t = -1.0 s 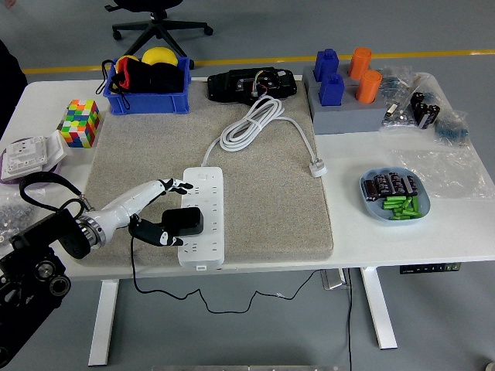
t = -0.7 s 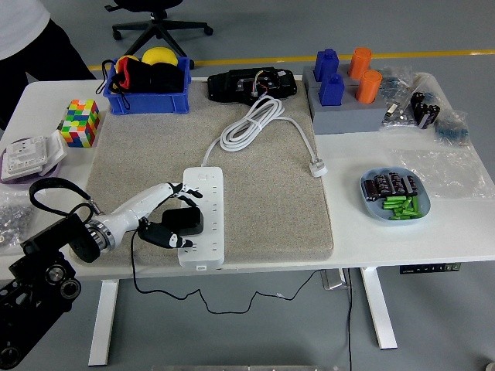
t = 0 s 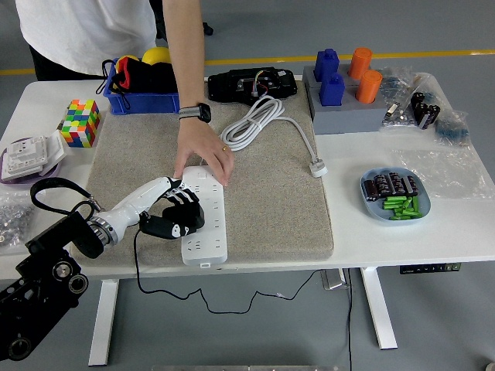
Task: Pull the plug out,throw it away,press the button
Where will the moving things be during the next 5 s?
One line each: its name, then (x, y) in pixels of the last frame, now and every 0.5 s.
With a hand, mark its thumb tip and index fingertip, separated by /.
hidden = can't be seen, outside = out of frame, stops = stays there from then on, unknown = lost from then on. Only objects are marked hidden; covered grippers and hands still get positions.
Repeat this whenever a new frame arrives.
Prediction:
black power adapter plug: (183, 217) (185, 202) (153, 179) (145, 187) (140, 189) (139, 189) hidden hidden hidden hidden (139, 189)
white and black robot hand: (194, 230)/(197, 200) (196, 213)/(198, 183) (163, 191)/(166, 162) (161, 192)/(159, 158) (172, 185)/(171, 141) (188, 184)/(197, 157) (198, 175)/(209, 174) (196, 175)/(206, 175) (193, 176)/(204, 176) (182, 163)/(193, 159) (157, 129)/(166, 114)
human hand with wristwatch on the right: (177, 178)/(225, 185) (183, 170)/(226, 185) (200, 157)/(224, 172) (201, 158)/(225, 173) (201, 158)/(225, 173) (201, 158)/(225, 173) (202, 158)/(225, 173) (202, 158)/(225, 173) (202, 159)/(225, 173) (197, 150)/(222, 162) (186, 127)/(217, 133)
human hand on the left: outside (12, 35)/(5, 41) (13, 42)/(7, 49) (17, 46)/(10, 54) (16, 47)/(9, 56) (17, 49)/(10, 59) (19, 50)/(13, 60) (22, 52)/(16, 60) (24, 53)/(17, 62) (22, 45)/(16, 54) (17, 26)/(13, 31)

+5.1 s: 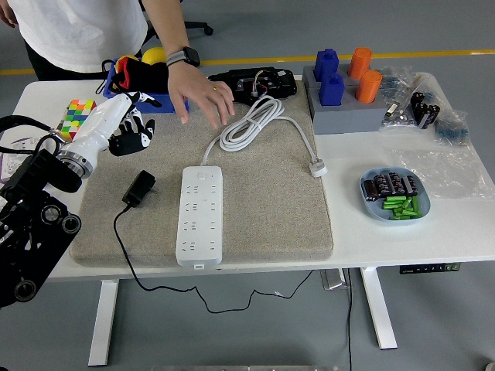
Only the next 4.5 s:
white and black robot hand: (152, 122)/(160, 105) (109, 149)/(96, 109) (96, 146)/(77, 112) (93, 147)/(76, 112) (93, 148)/(77, 113) (94, 150)/(80, 115) (94, 150)/(81, 115) stops

